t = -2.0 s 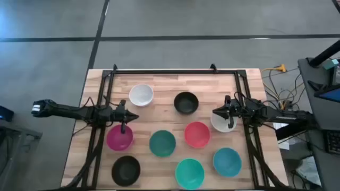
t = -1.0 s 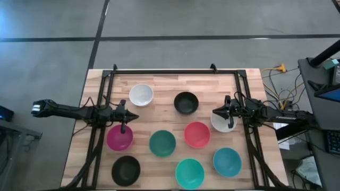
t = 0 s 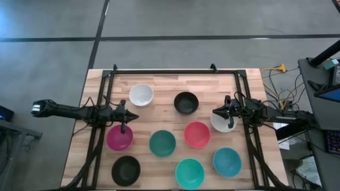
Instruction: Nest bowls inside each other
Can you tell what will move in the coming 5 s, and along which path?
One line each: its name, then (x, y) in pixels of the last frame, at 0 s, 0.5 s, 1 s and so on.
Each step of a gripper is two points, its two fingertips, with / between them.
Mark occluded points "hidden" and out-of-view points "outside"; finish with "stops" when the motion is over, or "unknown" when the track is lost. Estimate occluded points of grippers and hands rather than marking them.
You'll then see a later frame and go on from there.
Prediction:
robot's left gripper: (139, 118)/(139, 118) (139, 118)/(139, 118) (139, 118)/(139, 118) (139, 118)/(139, 118) (139, 118)/(139, 118) (139, 118)/(139, 118) (139, 117)/(139, 117) (138, 108)/(138, 108) (133, 112)/(133, 112) (142, 120)/(142, 120) (154, 112)/(154, 112)
robot's right gripper: (212, 111)/(212, 111) (212, 111)/(212, 111) (212, 111)/(212, 111) (214, 108)/(214, 108) (224, 109)/(224, 109) (228, 119)/(228, 118) (202, 141)/(201, 140) (184, 123)/(184, 122) (187, 128)/(187, 127) (202, 114)/(202, 113) (211, 115)/(212, 115)

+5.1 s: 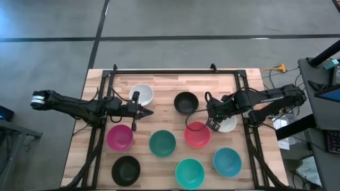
white bowl: (224, 120) (224, 120) (224, 120) (224, 120) (224, 120) (225, 119) (225, 118) (225, 113) (216, 108) (200, 120) (195, 131)
robot's left gripper: (154, 112)/(154, 112) (151, 118)/(151, 118) (149, 116)/(149, 116) (154, 117)/(154, 117) (152, 124)/(152, 124) (152, 124)/(152, 124) (152, 124)/(152, 124) (152, 125)/(152, 125) (149, 130)/(149, 130) (147, 135)/(147, 135) (147, 136)/(147, 136)
robot's right gripper: (212, 117)/(212, 117) (214, 128)/(215, 126) (216, 130)/(218, 126) (217, 130)/(219, 127) (217, 130)/(218, 127) (219, 130)/(220, 128) (219, 129)/(219, 129) (219, 125)/(219, 125) (213, 120)/(213, 120) (194, 139)/(194, 139) (197, 147)/(197, 147)

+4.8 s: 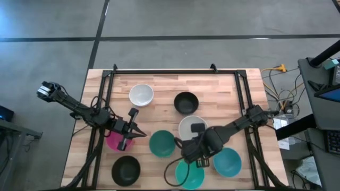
white bowl: (193, 129) (198, 133) stops
robot's left gripper: (147, 136)/(147, 136) (146, 138)/(146, 138) (147, 143)/(147, 143) (147, 147)/(147, 147) stops

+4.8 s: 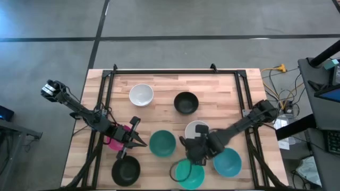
white bowl: (141, 95) (141, 95) (141, 95) (141, 95) (141, 95) (141, 95) (141, 95) (141, 95) (139, 94) (154, 108) (170, 121)
robot's left gripper: (147, 146)/(147, 146) (152, 139)/(152, 139) (171, 120)/(171, 120) (159, 105)/(159, 105) (147, 97)/(147, 97) (144, 97)/(144, 99) (143, 100)/(144, 106) (142, 100)/(143, 105) (139, 104)/(139, 104) (145, 110)/(145, 110) (158, 129)/(158, 129)
robot's right gripper: (195, 145)/(195, 145) (192, 145)/(192, 144) (191, 142)/(192, 142) (207, 135)/(207, 135) (217, 103)/(217, 103) (209, 97)/(209, 97) (204, 94)/(204, 94) (204, 94)/(204, 94) (204, 94)/(204, 93) (203, 95)/(204, 95) (202, 99)/(202, 99)

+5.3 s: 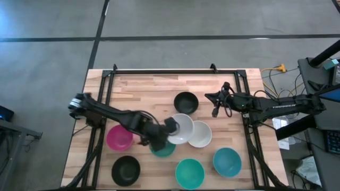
white bowl: (180, 129) (194, 132) (200, 133) stops
robot's left gripper: (168, 135)/(168, 135) (179, 134)/(179, 134) (188, 133)/(188, 133) (189, 132)/(189, 132) (184, 131)/(184, 131) (182, 131)/(182, 131) (185, 131)/(183, 131) (176, 124)/(174, 126) (153, 125)/(152, 127) (157, 102)/(158, 104) (165, 91)/(165, 92)
robot's right gripper: (205, 95)/(205, 95) (207, 97)/(207, 96) (211, 99)/(211, 99) (211, 100)/(211, 99) (211, 99)/(211, 99) (211, 99)/(211, 99) (211, 99)/(211, 99) (211, 99)/(211, 99) (204, 103)/(204, 102) (203, 103)/(204, 103) (196, 85)/(196, 85)

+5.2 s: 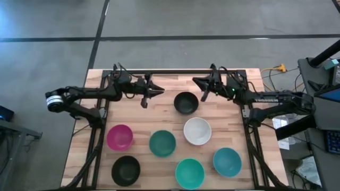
black bowl: (186, 103) (186, 103) (186, 103) (186, 103) (186, 103) (186, 103) (187, 103) (189, 108) (190, 103) (197, 89) (212, 106)
robot's left gripper: (164, 90)/(164, 91) (150, 80)/(149, 81) (155, 76)/(155, 76) (157, 80)/(157, 80) (155, 90)/(155, 90) (153, 93)/(152, 93) (154, 86)/(154, 87) (155, 86)/(155, 87) (157, 91)/(157, 91) (157, 86)/(157, 86) (156, 83)/(156, 84)
robot's right gripper: (192, 78)/(192, 78) (192, 70)/(192, 69) (202, 88)/(203, 87) (200, 98)/(203, 98) (196, 99)/(199, 98) (196, 99)/(198, 98) (198, 100)/(200, 99) (197, 102)/(197, 101) (197, 95)/(197, 95) (205, 81)/(205, 81) (215, 93)/(215, 93)

